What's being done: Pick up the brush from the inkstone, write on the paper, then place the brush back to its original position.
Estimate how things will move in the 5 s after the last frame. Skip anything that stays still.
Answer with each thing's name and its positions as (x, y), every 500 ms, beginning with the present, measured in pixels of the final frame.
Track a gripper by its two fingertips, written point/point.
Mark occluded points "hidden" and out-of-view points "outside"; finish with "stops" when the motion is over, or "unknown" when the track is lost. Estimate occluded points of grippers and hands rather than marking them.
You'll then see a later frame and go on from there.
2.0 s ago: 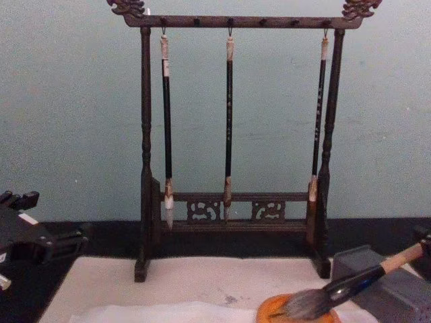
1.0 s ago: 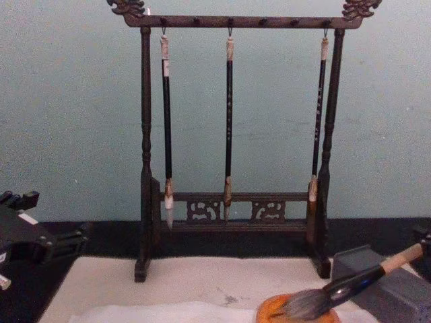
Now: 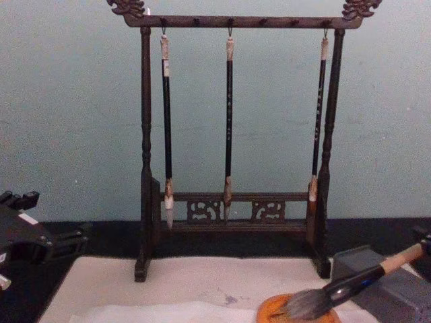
right gripper: (426, 245)/(419, 233) (428, 223)/(429, 232) outside outside (410, 221)/(430, 236) (394, 219)/(430, 239) (388, 215)/(430, 236) (387, 215)/(428, 235) (392, 214)/(430, 234) (401, 215)/(430, 233) (402, 217)/(430, 234)

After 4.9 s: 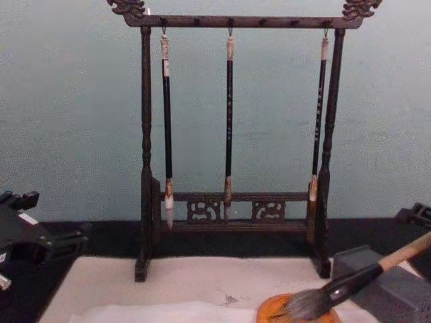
large calligraphy brush: (368, 273) (368, 273) (368, 273) (364, 255) (359, 238) (352, 218) (337, 191) (316, 174) (281, 178) (245, 193) (222, 204)
right gripper: (401, 215)/(430, 233) (406, 224)/(430, 237) (409, 233)/(426, 236) (404, 209)/(420, 213) (398, 186)/(415, 190) (389, 160)/(405, 164) (361, 128)/(377, 131) (330, 108)/(345, 109) (284, 114)/(297, 110) (243, 130)/(256, 124) (216, 141)/(229, 135)

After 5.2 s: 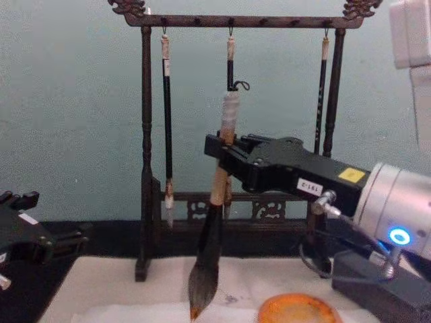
large calligraphy brush: (215, 207) (214, 204) (212, 207) (213, 215) (220, 216) (228, 216) (241, 214) (253, 207) (268, 187) (320, 167) (346, 183)
right gripper: (209, 145)/(222, 139) (209, 143)/(222, 137) (207, 147)/(220, 141) (207, 156)/(220, 149) (216, 158)/(229, 151) (225, 157)/(238, 150) (239, 156)/(251, 149) (250, 148)/(263, 142) (269, 126)/(281, 121) (329, 104)/(343, 104) (362, 119)/(377, 122)

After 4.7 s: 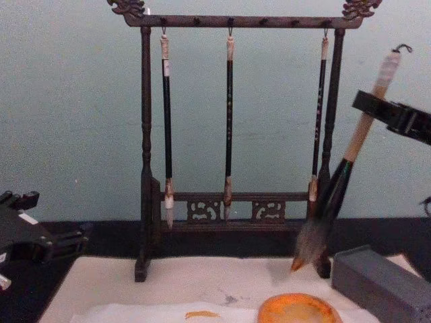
large calligraphy brush: (345, 164) (347, 196) (348, 223) (346, 232) (348, 237) (350, 241) (349, 245) (350, 250) (352, 253) (354, 255) (356, 258)
right gripper: (358, 100)/(372, 102) (365, 132)/(380, 136) (370, 162)/(387, 165) (368, 176)/(384, 178) (371, 182)/(387, 184) (374, 188)/(390, 190) (373, 192)/(389, 195) (376, 197)/(392, 200) (379, 200)/(396, 202) (381, 201)/(399, 204) (381, 201)/(403, 207)

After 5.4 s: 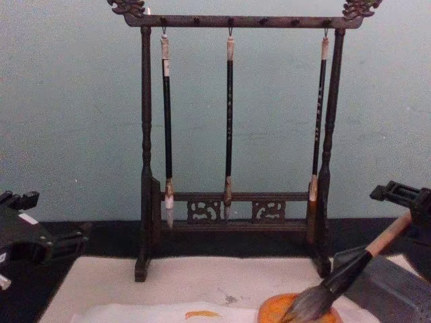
right gripper: (376, 193)/(414, 213) (374, 189)/(416, 212) (378, 200)/(420, 221) (392, 205)/(428, 224) (410, 204)/(430, 219) (400, 215)/(430, 214) (376, 240)/(423, 219) (373, 244)/(420, 221) stops

